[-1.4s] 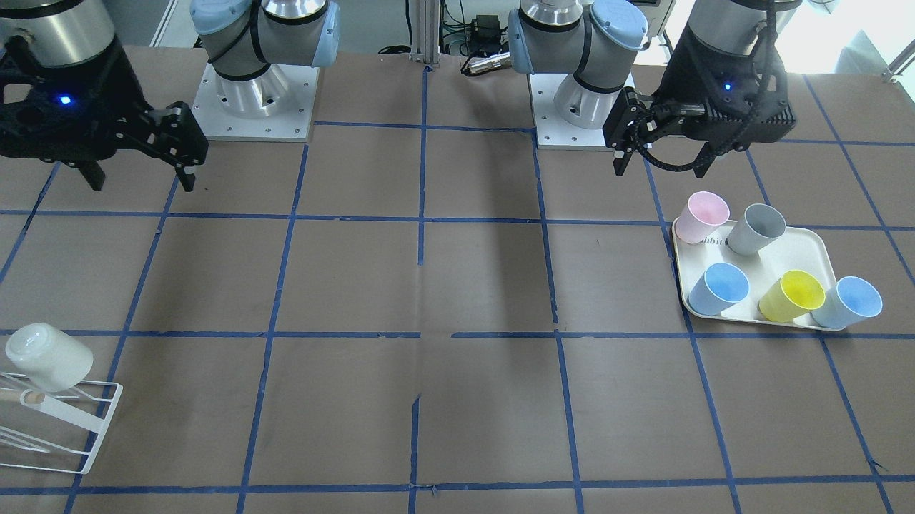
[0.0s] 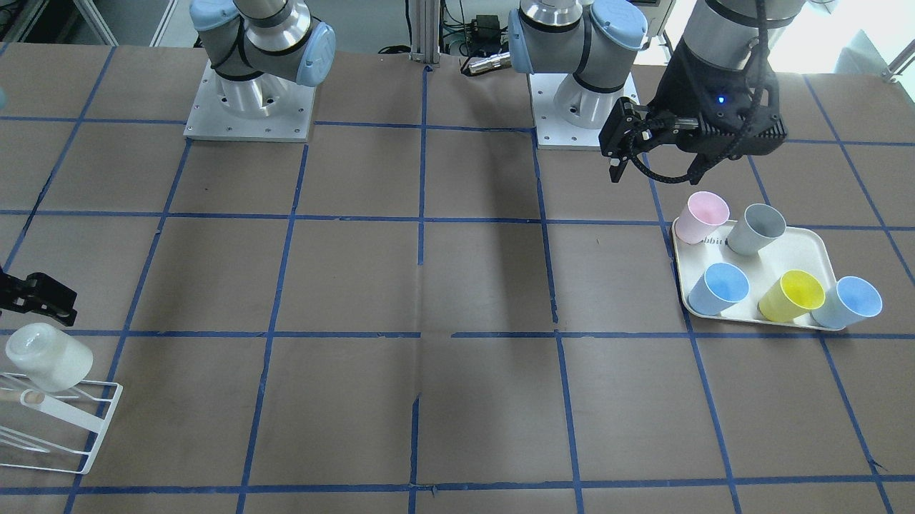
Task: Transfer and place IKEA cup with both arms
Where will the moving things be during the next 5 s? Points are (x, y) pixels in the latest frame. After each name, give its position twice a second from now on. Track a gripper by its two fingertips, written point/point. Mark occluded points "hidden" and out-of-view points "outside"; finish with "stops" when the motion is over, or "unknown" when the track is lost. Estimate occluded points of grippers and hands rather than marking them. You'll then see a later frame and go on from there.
white plastic cup: (49, 356) (49, 356) (49, 356) (49, 356) (43, 357) (29, 360) (49, 303) (89, 250) (176, 209) (230, 176) (280, 144)
robot's left gripper: (687, 180)/(616, 179) (690, 184)/(618, 182) (692, 180)/(619, 179) (690, 188)/(618, 186) (692, 189)/(620, 188) (695, 183)/(622, 181) (698, 175)/(623, 173) (694, 151)/(619, 145) (684, 154)/(631, 134) (617, 175)/(588, 144) (533, 175)/(527, 134)
robot's right gripper: (64, 319)/outside (63, 334)/outside (66, 343)/(2, 341) (66, 350)/(6, 348) (59, 353)/(14, 352) (41, 349)/outside (33, 298)/outside (92, 237)/(50, 240) (173, 197)/(149, 205) (218, 163)/(213, 178) (264, 124)/(267, 138)

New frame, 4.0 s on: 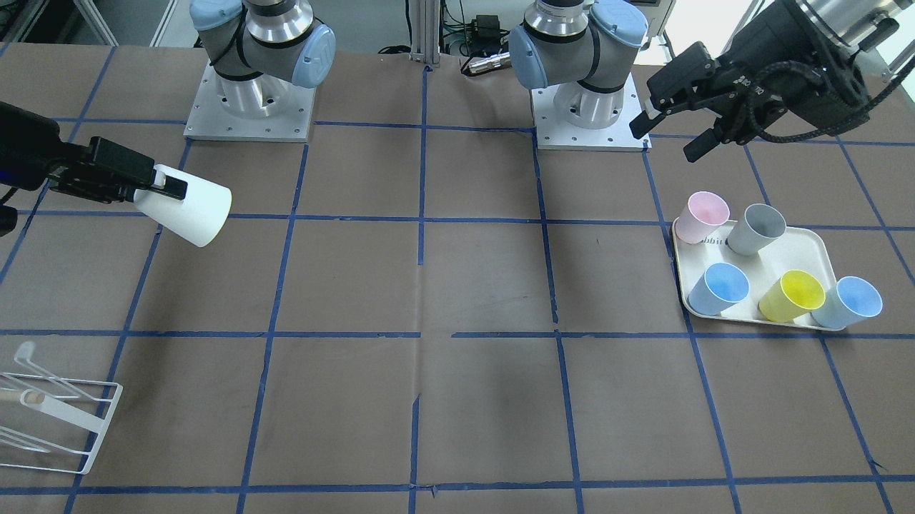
white plastic cup: (184, 206) (235, 173) (285, 141) (327, 117) (360, 103) (394, 89) (395, 88) (395, 87) (407, 92) (432, 102) (508, 119)
robot's left gripper: (682, 156)/(632, 135) (608, 177)/(582, 145) (526, 173)/(521, 131) (478, 174)/(484, 130) (432, 158)/(439, 104) (415, 148)/(422, 94) (406, 133)/(410, 99) (405, 109)/(405, 105) (407, 104)/(407, 101) (426, 109)/(426, 107) (519, 173)/(519, 171)
robot's right gripper: (178, 194)/(156, 203) (221, 160)/(218, 175) (268, 122)/(271, 136) (322, 88)/(321, 117) (355, 68)/(353, 105) (382, 62)/(378, 101) (384, 62)/(380, 100) (384, 63)/(380, 101) (376, 57)/(372, 108) (346, 65)/(343, 118) (290, 87)/(280, 133)

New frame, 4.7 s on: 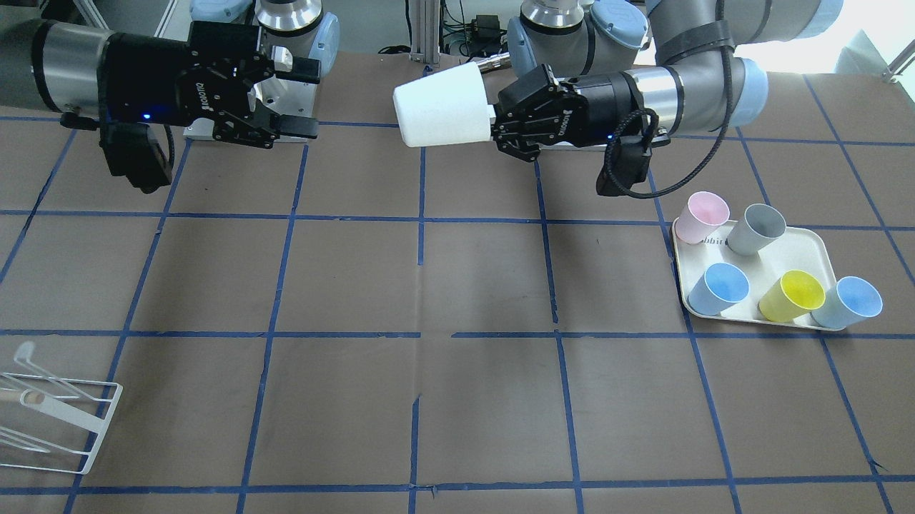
white plastic cup: (445, 107) (569, 130) (693, 154) (795, 172) (841, 191) (831, 218) (825, 228) (822, 232) (819, 236) stops
robot's left gripper: (468, 138)/(469, 136) (572, 193)/(571, 193) (720, 179)/(718, 178) (830, 163)/(828, 162) (873, 199)/(872, 199) (857, 226)/(856, 226) (846, 237)/(844, 236) (844, 240)/(842, 239) (842, 241)/(840, 240) (844, 244)/(836, 240) (889, 239)/(846, 220)
robot's right gripper: (309, 77)/(307, 128) (274, 103)/(247, 139) (219, 147)/(165, 158) (240, 179)/(170, 174) (262, 200)/(188, 193) (263, 198)/(188, 193) (266, 185)/(192, 181) stops

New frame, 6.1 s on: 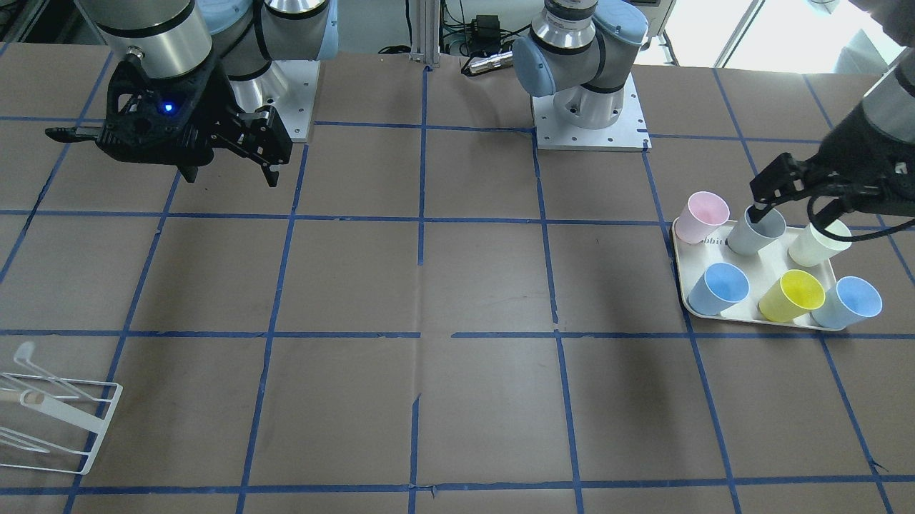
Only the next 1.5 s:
robot's left gripper: (818, 223)/(755, 219) (683, 199)/(619, 203) (662, 187)/(594, 189) (670, 178)/(599, 175)

